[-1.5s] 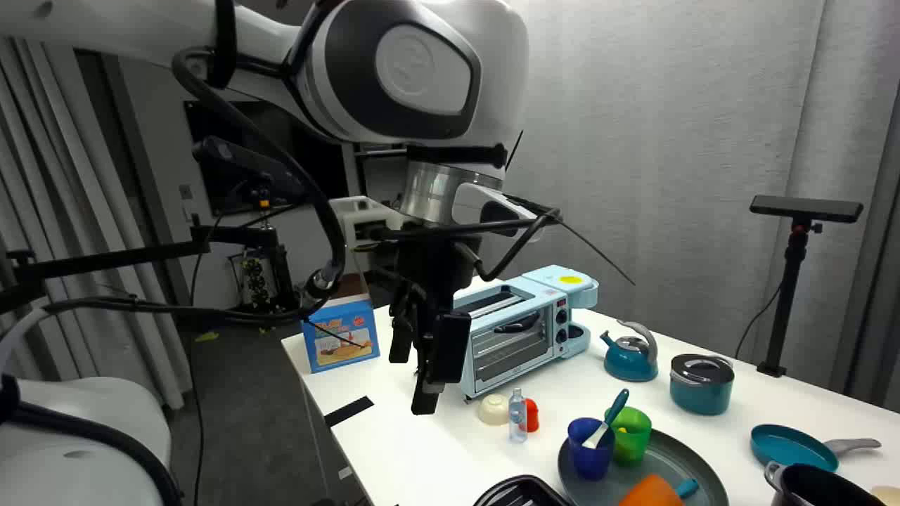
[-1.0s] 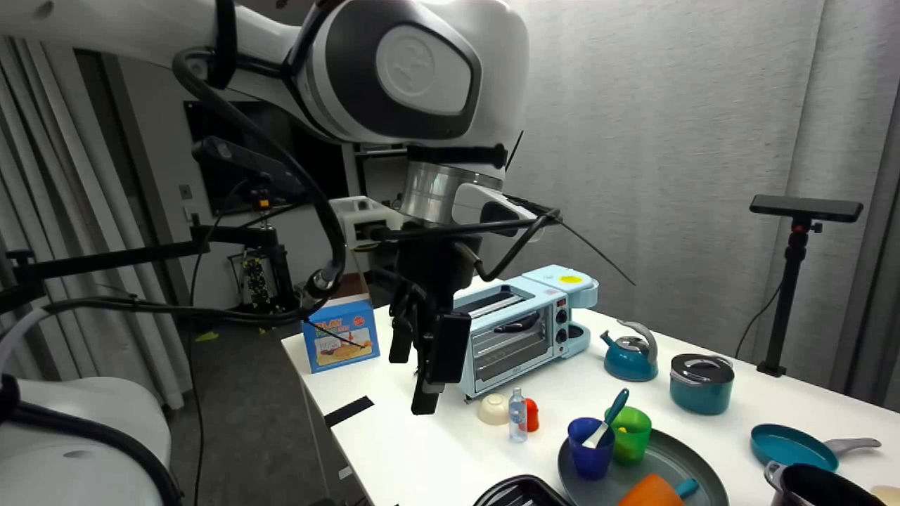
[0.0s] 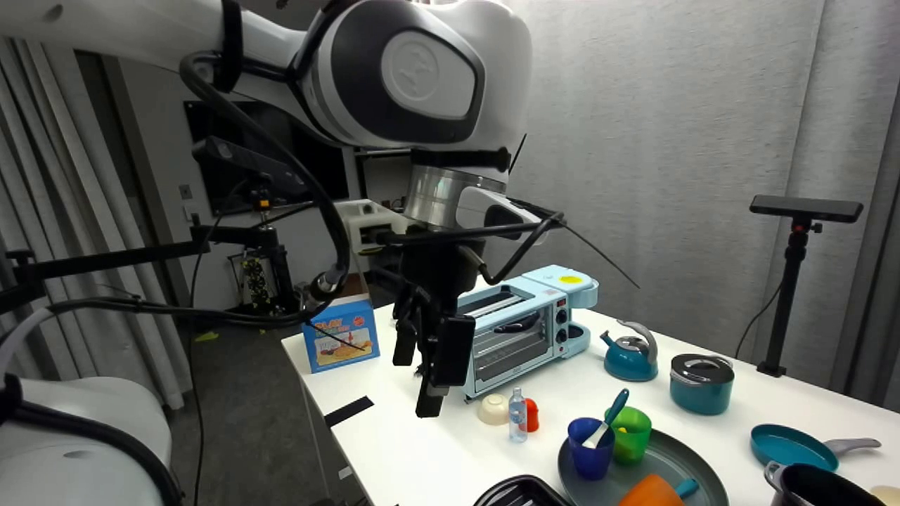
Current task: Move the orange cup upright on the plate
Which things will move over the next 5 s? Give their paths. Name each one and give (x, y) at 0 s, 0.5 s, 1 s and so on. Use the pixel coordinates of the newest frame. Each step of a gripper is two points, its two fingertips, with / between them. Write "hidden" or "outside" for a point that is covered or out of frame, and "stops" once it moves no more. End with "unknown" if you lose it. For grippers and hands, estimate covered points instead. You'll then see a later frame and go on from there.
gripper: (429, 413)/(405, 367) (465, 410)/(436, 366) (517, 415)/(482, 372) (556, 421)/(516, 379) (572, 430)/(531, 389) (573, 433)/(531, 391) (592, 439)/(551, 395) (612, 447)/(569, 404) (631, 458)/(585, 416) (649, 477)/(600, 433) (666, 494)/(614, 448)

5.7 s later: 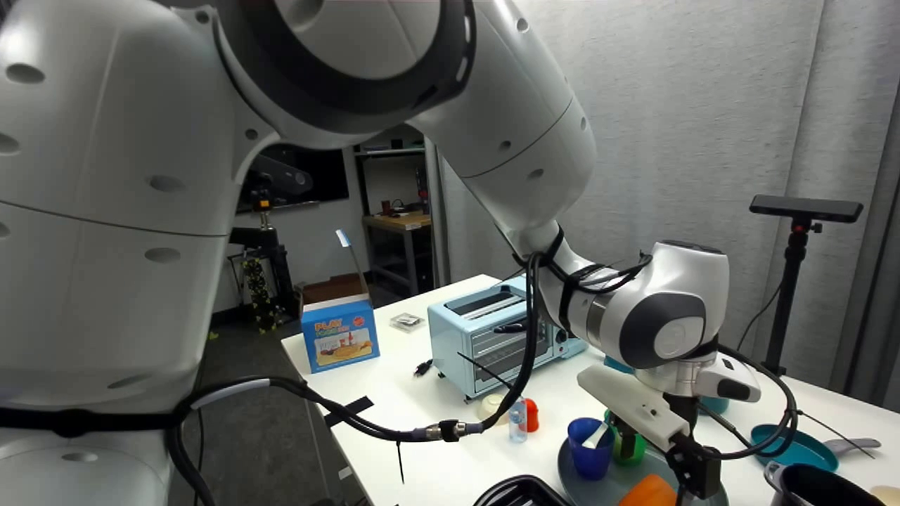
orange cup: (650, 499) (650, 499) (650, 499) (653, 492) (662, 471) (664, 448) (671, 453) (684, 469) (695, 471) (693, 467) (694, 478)
teal-handled utensil: (667, 498) (667, 498) (667, 497) (673, 490) (690, 468) (707, 452) stops
gripper: (681, 505)/(628, 460) outside/(636, 472) outside/(632, 485) outside/(641, 489) (692, 483)/(654, 450) (687, 451)/(650, 421) (693, 462)/(657, 428) (712, 473)/(672, 438) (714, 475)/(673, 442) (712, 465)/(670, 435) (710, 482)/(669, 450)

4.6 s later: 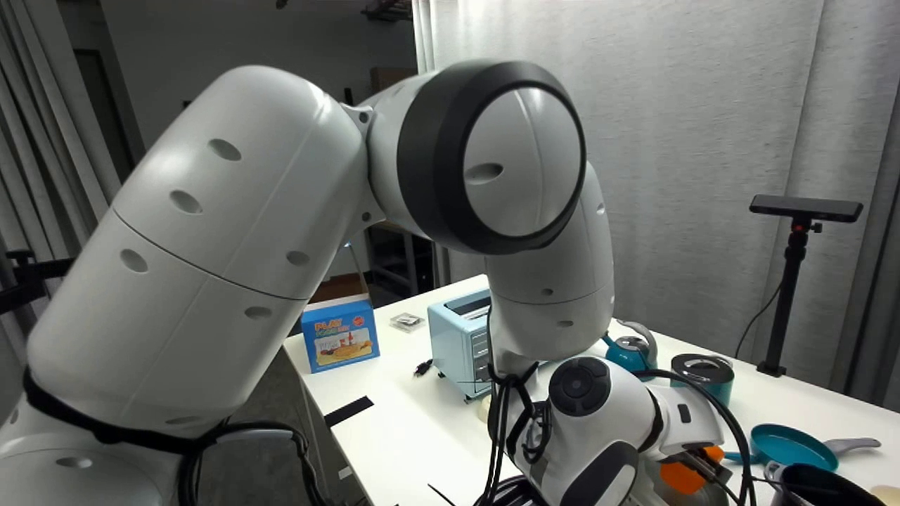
orange cup: (692, 467) (695, 480) (702, 487) (702, 488) (694, 489) (688, 488) stops
gripper: (710, 467)/(669, 437) (712, 484)/(670, 453) (722, 488)/(679, 456) (722, 488)/(679, 456) (723, 488)/(669, 448) (719, 483)/(666, 444) (703, 462)/(651, 426) (682, 453)/(631, 418) (641, 452)/(590, 417) (631, 442)/(576, 409) (602, 421)/(548, 393)

